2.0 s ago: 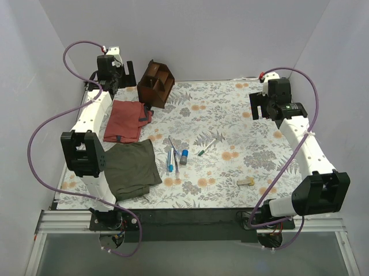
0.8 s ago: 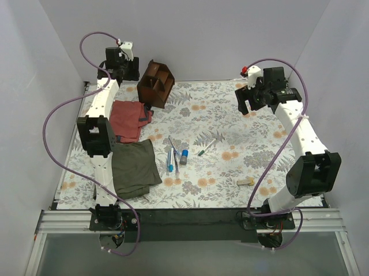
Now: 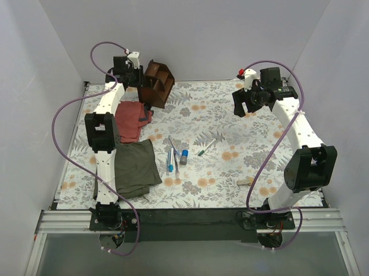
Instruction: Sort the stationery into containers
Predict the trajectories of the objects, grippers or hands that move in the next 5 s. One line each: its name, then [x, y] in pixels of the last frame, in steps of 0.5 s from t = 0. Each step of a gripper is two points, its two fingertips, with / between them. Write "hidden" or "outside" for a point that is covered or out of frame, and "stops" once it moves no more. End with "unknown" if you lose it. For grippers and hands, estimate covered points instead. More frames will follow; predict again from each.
brown wooden desk organizer: [156, 85] [160, 90] [172, 104] [195, 114] [200, 114] [205, 113] stops
robot's left gripper: [141, 83]/[146, 83] [144, 85]/[147, 86] [157, 92]/[159, 95] [183, 98]/[184, 101] [189, 97]/[190, 101] [196, 94]/[196, 99] [198, 82]/[200, 94] [150, 78]/[168, 86] [148, 128]/[164, 132] [153, 134]/[163, 134] [128, 132]/[140, 129]
robot's right gripper: [235, 113]/[248, 105] [234, 114]/[247, 106] [235, 118]/[246, 110] [238, 130]/[249, 120] [239, 135]/[251, 126] [239, 140]/[251, 130] [238, 140]/[250, 130] [230, 138]/[241, 123] [208, 130]/[221, 123] [190, 126]/[205, 125] [176, 137]/[189, 138]

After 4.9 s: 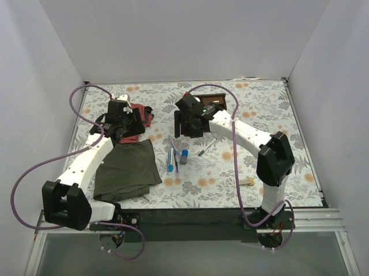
blue and grey glue stick: [184, 157] [184, 157] [183, 157] [182, 157] [184, 150] [190, 135] [204, 110] [214, 105] [216, 109] [213, 114] [214, 112]
robot's left gripper: [133, 131]/[145, 129] [123, 132]/[137, 130] [123, 132]/[136, 130] [124, 135]/[137, 133] [125, 133]/[138, 132] [125, 132]/[138, 131] [129, 123]/[141, 123] [135, 122]/[146, 124] [137, 117]/[148, 119] [139, 113]/[150, 115] [139, 116]/[150, 119]
robot's right gripper: [177, 136]/[192, 136] [181, 149]/[191, 150] [183, 153]/[192, 155] [179, 151]/[188, 152] [180, 151]/[186, 151] [185, 149]/[188, 149] [194, 118]/[198, 117] [215, 100]/[218, 99] [219, 102]/[222, 101] [214, 111]/[217, 109] [212, 113]/[215, 112]

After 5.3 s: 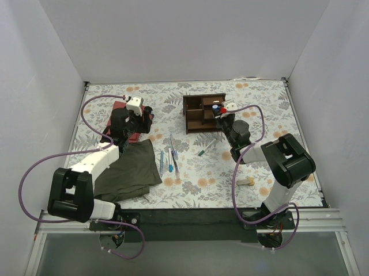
robot's left gripper: [142, 118]/[152, 121] [143, 119]/[154, 122] [145, 119]/[155, 121] [145, 118]/[156, 121] [148, 117]/[162, 124] [160, 121]/[172, 123] [162, 131]/[170, 129] [163, 134]/[170, 132] [168, 136]/[175, 136] [169, 137]/[175, 137] [171, 136]/[175, 136]
robot's right gripper: [215, 108]/[219, 106] [218, 103]/[221, 102] [216, 111]/[224, 109] [214, 115]/[231, 108] [226, 105]/[247, 98] [233, 135]/[253, 128] [230, 139]/[247, 131] [229, 135]/[246, 128] [232, 134]/[250, 128] [233, 135]/[251, 129] [235, 134]/[253, 129]

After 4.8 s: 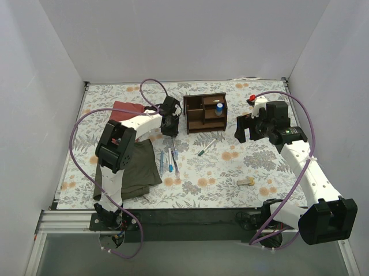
white marker with pale blue cap: [175, 147] [171, 148] [180, 116] [185, 100] [193, 92] [197, 95] [199, 102] stops
dark purple pen with clear cap: [175, 164] [166, 164] stops
white marker with bright blue cap: [170, 160] [160, 161] stops
robot's left gripper: [172, 136]/[176, 136] [172, 137]/[175, 137] [180, 102]/[184, 103] [183, 79]/[187, 81] [193, 69]/[196, 70] [197, 78]/[199, 80] [196, 81]/[201, 83] [191, 83]/[197, 89] [214, 128]/[218, 136] [219, 131]/[222, 138] [215, 140]/[219, 145]
robot's right gripper: [236, 134]/[253, 129] [237, 134]/[254, 128] [237, 126]/[254, 120] [241, 122]/[259, 116] [241, 123]/[259, 118] [242, 123]/[260, 118] [241, 124]/[259, 119] [243, 125]/[261, 120] [248, 128]/[266, 124] [252, 129]/[270, 127] [257, 128]/[275, 129]

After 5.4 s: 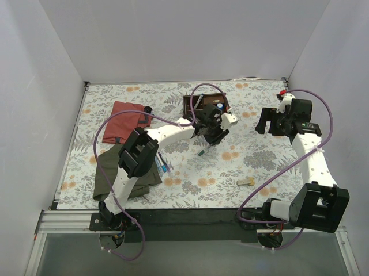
white marker with green cap: [207, 147] [208, 147] [208, 146] [207, 144] [208, 144] [201, 120] [195, 98] [195, 92] [197, 93] [197, 95] [197, 100]
robot's left gripper: [216, 138]/[219, 144] [216, 138]/[219, 143] [216, 139]/[218, 142] [212, 138]/[216, 145] [213, 141]/[215, 142] [217, 116]/[219, 118] [198, 88]/[199, 90] [197, 82]/[199, 84] [200, 86]/[202, 87] [199, 88]/[200, 90] [198, 89]/[204, 95]
robot's right gripper: [257, 128]/[274, 129] [257, 127]/[274, 128] [256, 127]/[274, 127] [256, 127]/[273, 128] [256, 126]/[273, 127] [257, 126]/[274, 126] [259, 122]/[275, 123] stops

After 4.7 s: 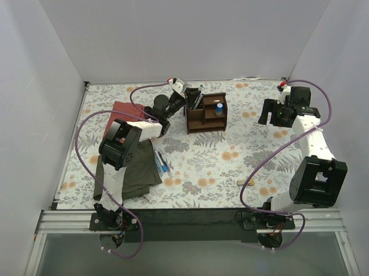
robot's left gripper: [198, 89]/[201, 91] [197, 87]/[205, 94] [168, 74]/[181, 80] [155, 157]/[166, 158] [163, 156]/[171, 156] [162, 155]/[170, 155] [160, 159]/[168, 158] [163, 153]/[169, 152] [166, 155]/[171, 156] [168, 156]/[170, 156] [182, 130]/[184, 130]
robot's right gripper: [259, 121]/[276, 123] [259, 121]/[275, 122] [254, 120]/[270, 122] [250, 124]/[265, 123] [247, 130]/[261, 130] [247, 131]/[261, 130] [247, 131]/[262, 130] [247, 131]/[262, 130] [248, 132]/[263, 131] [248, 133]/[263, 133] [249, 130]/[265, 130]

